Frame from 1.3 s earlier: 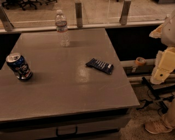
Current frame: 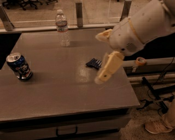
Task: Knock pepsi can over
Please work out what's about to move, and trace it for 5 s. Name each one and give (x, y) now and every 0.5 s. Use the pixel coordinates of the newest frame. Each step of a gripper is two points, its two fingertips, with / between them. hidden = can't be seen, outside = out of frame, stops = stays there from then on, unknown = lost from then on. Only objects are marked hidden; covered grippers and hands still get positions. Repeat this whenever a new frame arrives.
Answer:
blue pepsi can: (19, 67) (19, 67) (19, 67) (19, 67) (19, 67) (19, 67) (19, 66) (18, 64) (16, 57) (28, 59) (41, 65)
robot gripper: (97, 82)/(96, 37) (88, 83)/(89, 38) (80, 85)/(83, 40) (56, 89)/(64, 49) (36, 89)/(47, 53) (21, 87)/(34, 52) (11, 81)/(22, 54) (7, 75)/(16, 56) (10, 68)/(15, 51) (27, 69)/(30, 53) (42, 74)/(43, 58)

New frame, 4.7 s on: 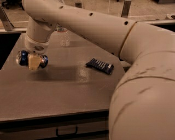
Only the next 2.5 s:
blue pepsi can: (32, 60) (43, 65) (50, 66) (51, 71) (53, 75) (54, 78)
robot gripper: (33, 69)/(35, 54) (44, 75)/(45, 59) (51, 77)/(49, 60) (57, 78)/(55, 57) (63, 78)/(60, 54) (68, 79)/(63, 52)

